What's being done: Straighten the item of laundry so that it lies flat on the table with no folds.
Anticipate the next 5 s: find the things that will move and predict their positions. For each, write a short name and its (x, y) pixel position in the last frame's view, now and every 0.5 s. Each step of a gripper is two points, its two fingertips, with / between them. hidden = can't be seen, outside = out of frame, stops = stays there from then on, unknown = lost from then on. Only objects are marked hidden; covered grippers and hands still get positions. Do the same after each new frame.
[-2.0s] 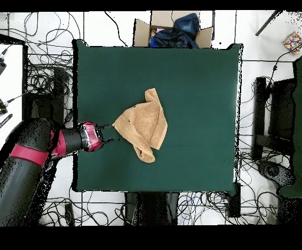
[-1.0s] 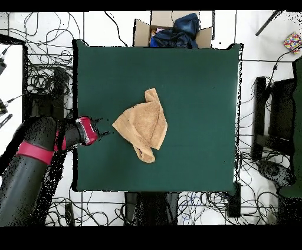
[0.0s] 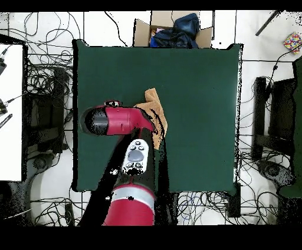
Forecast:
gripper: (117, 111)/(118, 119) (105, 116)/(106, 119) (104, 120)/(104, 120) (105, 119)/(105, 119) (106, 123)/(106, 123) (115, 126)/(115, 126) (127, 124)/(127, 124) (134, 127)/(134, 127) (132, 131)/(132, 131) (131, 130)/(131, 130) (123, 129)/(123, 129)

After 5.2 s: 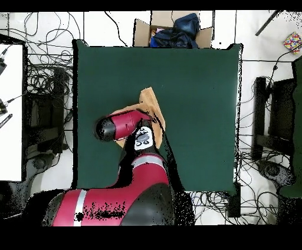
tan towel: (139, 125) (132, 126) (128, 127) (125, 128) (120, 129) (116, 131) stops
gripper: (123, 129)/(123, 129) (113, 129)/(113, 129) (107, 130)/(107, 130) (103, 131)/(103, 131) (93, 138)/(93, 138) (85, 144)/(85, 144) (81, 146)/(81, 146) (100, 145)/(100, 145) (108, 131)/(108, 131) (111, 124)/(111, 124) (113, 127)/(113, 127)

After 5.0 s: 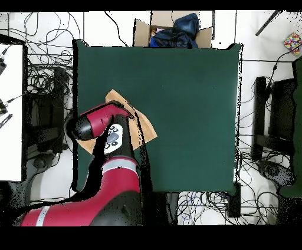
gripper: (113, 126)/(113, 126) (115, 127)/(115, 127) (119, 118)/(119, 118) (123, 115)/(123, 115) (132, 114)/(132, 114) (139, 118)/(139, 118) (138, 120)/(138, 120) (138, 124)/(138, 124) (140, 121)/(140, 121) (147, 114)/(147, 114) (161, 104)/(161, 104)

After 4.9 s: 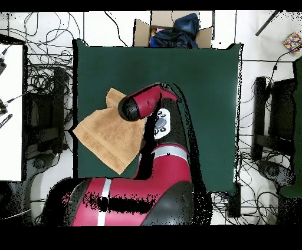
tan towel: (118, 130) (118, 130) (118, 130) (118, 130) (118, 130) (118, 130) (118, 130) (118, 130) (121, 128) (130, 121) (137, 117)
gripper: (159, 106)/(159, 106) (166, 99)/(166, 99) (164, 99)/(164, 99) (158, 105)/(158, 105) (153, 117)/(153, 117) (149, 122)/(149, 122) (149, 122)/(149, 122) (149, 121)/(149, 121) (152, 117)/(152, 117) (160, 107)/(160, 107) (167, 99)/(167, 99)

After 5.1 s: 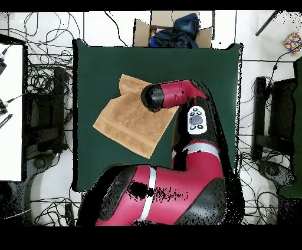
gripper: (167, 99)/(167, 99) (164, 108)/(164, 108) (157, 121)/(157, 121) (148, 119)/(148, 119) (140, 124)/(140, 124) (143, 135)/(143, 135) (149, 139)/(149, 139) stops

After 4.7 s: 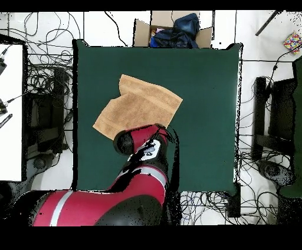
gripper: (150, 139)/(150, 139) (151, 140)/(151, 140) (151, 140)/(151, 140) (156, 150)/(156, 150) (162, 165)/(162, 165) (164, 173)/(164, 173) (153, 172)/(153, 172) (144, 157)/(144, 157) (141, 149)/(141, 149) (143, 152)/(143, 152) (144, 153)/(144, 153)

